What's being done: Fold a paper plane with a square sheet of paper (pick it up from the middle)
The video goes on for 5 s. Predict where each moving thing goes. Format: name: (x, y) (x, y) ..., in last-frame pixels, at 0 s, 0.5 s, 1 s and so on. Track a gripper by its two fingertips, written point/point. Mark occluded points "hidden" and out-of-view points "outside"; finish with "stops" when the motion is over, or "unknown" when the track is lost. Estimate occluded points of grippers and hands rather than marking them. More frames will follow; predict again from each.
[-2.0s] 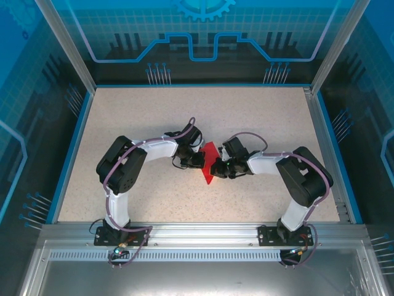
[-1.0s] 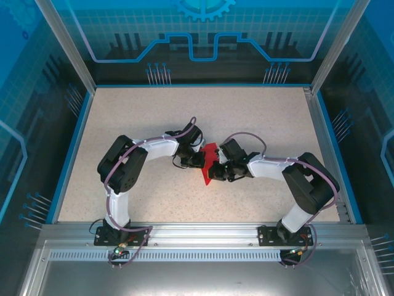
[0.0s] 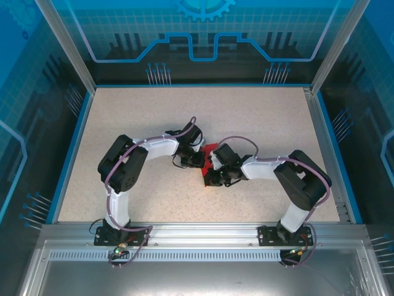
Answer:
robot's right gripper: (205, 184)/(205, 184) (209, 190)/(209, 190) (221, 168)/(223, 168) (218, 159)/(223, 161) (217, 159)/(222, 162) (218, 160)/(222, 162) (216, 157)/(218, 159) (214, 162)/(215, 163) (214, 163)/(215, 163) (211, 162)/(211, 163) (206, 161)/(207, 162)

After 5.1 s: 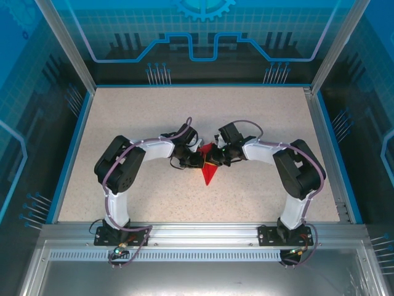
robot's left gripper: (201, 169)/(201, 169) (200, 168)/(201, 168) (200, 167)/(200, 167) (200, 167)/(200, 167) (197, 167)/(197, 167) (192, 168)/(192, 168) (195, 157)/(195, 157) (199, 158)/(199, 158) (200, 163)/(200, 163) stops
robot's right gripper: (206, 162)/(206, 162) (205, 163)/(205, 163) (204, 164)/(205, 165) (203, 164)/(204, 164) (202, 163)/(204, 165) (200, 162)/(204, 165) (202, 163)/(204, 165) (203, 165)/(203, 165) (204, 165)/(204, 165) (205, 165)/(205, 165) (208, 176)/(208, 176)

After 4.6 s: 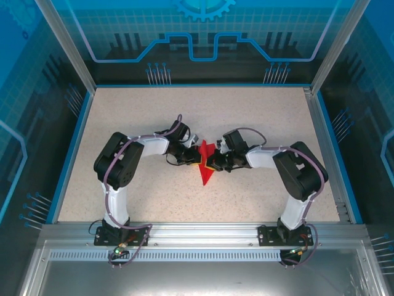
robot's right gripper: (206, 166)/(206, 166) (207, 176)/(207, 176) (206, 175)/(206, 175) (203, 158)/(203, 158) (204, 160)/(204, 160) (206, 159)/(206, 159) (206, 157)/(206, 157) (204, 153)/(204, 153) (210, 157)/(210, 157) stops

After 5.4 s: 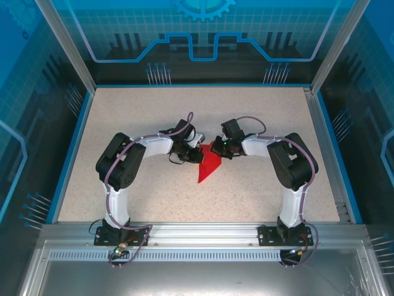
robot's left gripper: (201, 162)/(201, 162) (201, 162)/(201, 162) (201, 162)/(201, 162) (201, 162)/(201, 162) (201, 162)/(201, 162) (203, 155)/(204, 155) (208, 167)/(208, 167) (207, 169)/(207, 169) (207, 171)/(208, 171) (205, 178)/(205, 178) (202, 182)/(203, 183)
robot's right gripper: (212, 151)/(212, 151) (217, 143)/(217, 143) (216, 145)/(216, 145) (208, 155)/(208, 155) stops

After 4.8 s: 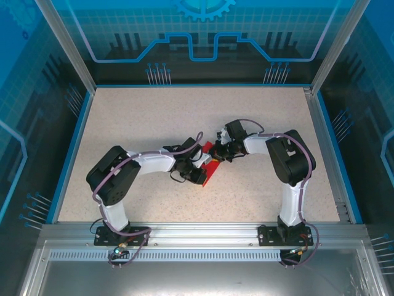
robot's left gripper: (204, 182)/(204, 182) (201, 178)/(207, 179) (200, 181)/(207, 181) (202, 176)/(208, 175) (202, 176)/(205, 176) (201, 175)/(206, 175) (204, 175)/(204, 175) stops

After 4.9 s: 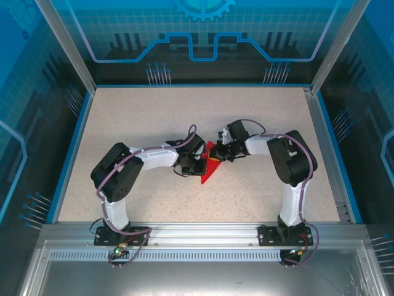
robot's right gripper: (209, 157)/(209, 157) (210, 156)/(211, 156) (211, 160)/(211, 160) (209, 166)/(209, 166) stops

